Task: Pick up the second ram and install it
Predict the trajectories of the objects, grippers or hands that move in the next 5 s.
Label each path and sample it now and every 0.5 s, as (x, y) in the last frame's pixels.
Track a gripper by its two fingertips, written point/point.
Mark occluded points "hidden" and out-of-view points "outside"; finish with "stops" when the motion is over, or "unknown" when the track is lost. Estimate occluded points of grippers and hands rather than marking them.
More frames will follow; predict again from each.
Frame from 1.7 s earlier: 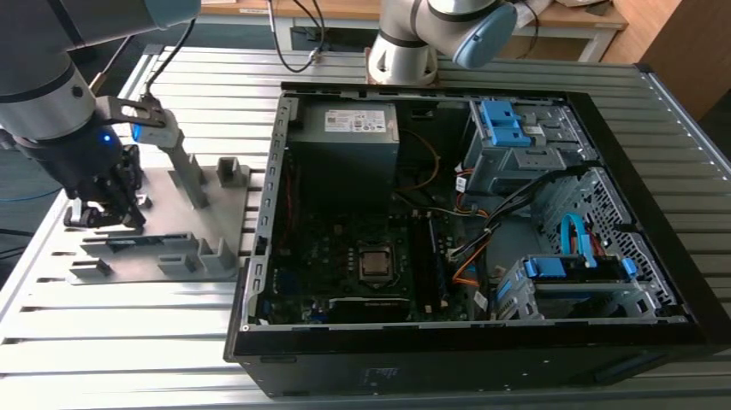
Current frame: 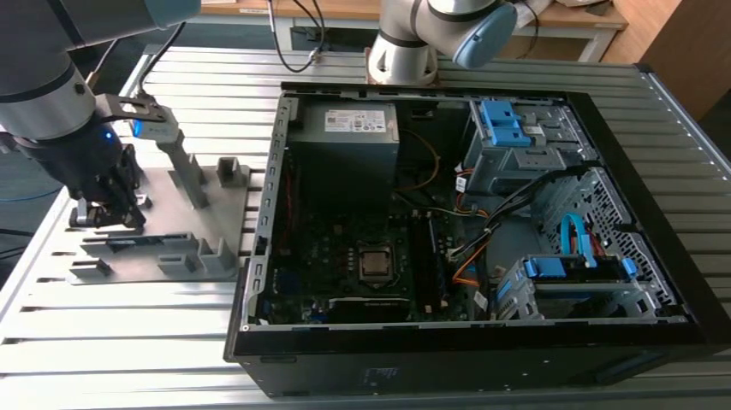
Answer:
gripper: (135, 224)/(135, 224) (135, 223)/(135, 224) (137, 219)/(133, 229) (136, 223)/(131, 236) (138, 229)/(133, 242) (141, 230)/(136, 243) (143, 234)/(139, 246) (144, 235)/(140, 248) stops

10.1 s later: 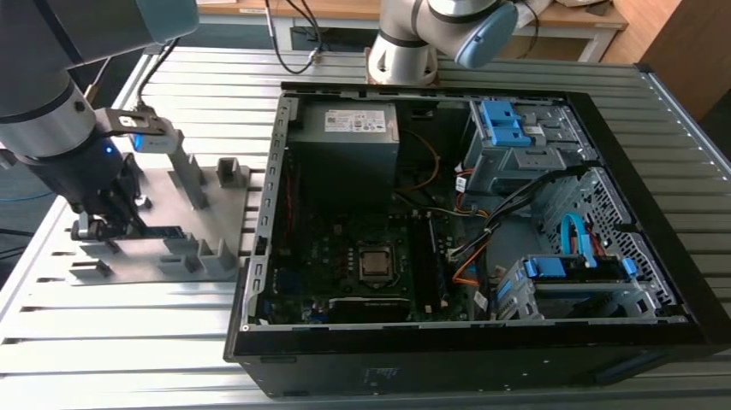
RAM stick: (128, 233) (127, 232) (126, 231) (125, 230) (125, 229) (124, 228) (123, 226) (121, 224) (120, 223) stops
gripper: (136, 231)/(136, 234) (136, 230)/(135, 233) (135, 229)/(134, 231) (134, 228)/(133, 230) (134, 227)/(133, 229) (133, 225)/(132, 228) (131, 223)/(130, 226) (130, 222)/(129, 224) (129, 220)/(128, 223) stops

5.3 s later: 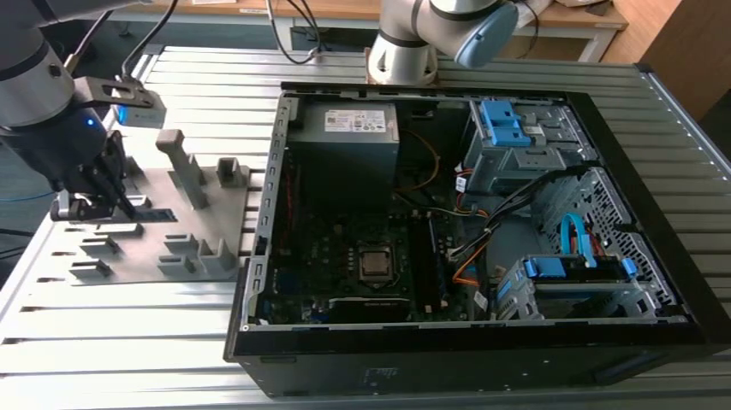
RAM stick: (117, 216) (116, 214) (115, 213) (114, 211) (112, 209) (111, 207) (110, 204) (109, 202) (108, 199) (106, 197) (104, 195)
gripper: (125, 215)/(124, 217) (124, 213)/(123, 215) (122, 210)/(121, 213) (121, 208)/(120, 211) (119, 206)/(118, 209) (117, 204)/(116, 206) (115, 201)/(114, 204) (114, 199)/(113, 202) (112, 197)/(111, 199) stops

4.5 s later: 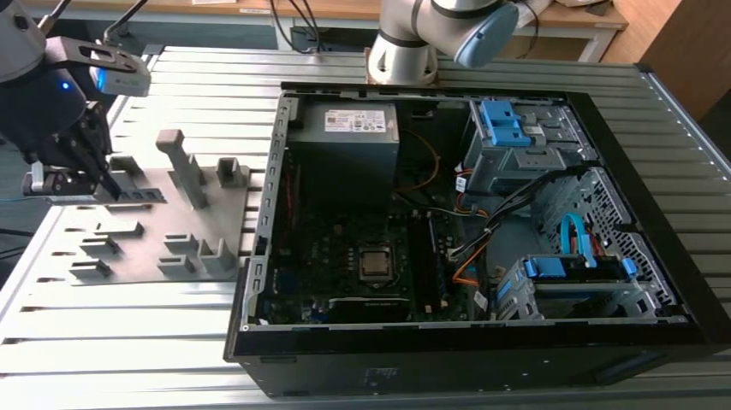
RAM stick: (106, 197) (104, 195) (102, 192) (99, 189) (96, 186) (93, 183) (89, 179) (84, 174) (79, 169) (71, 158) (62, 146)
gripper: (110, 194)/(109, 197) (108, 192)/(107, 195) (107, 190)/(105, 192) (105, 187)/(104, 190) (103, 185)/(102, 187) (100, 181)/(99, 183) (96, 176)/(95, 179) (93, 172)/(91, 174) (88, 165)/(87, 168) (81, 156)/(79, 158) (71, 143)/(69, 146)

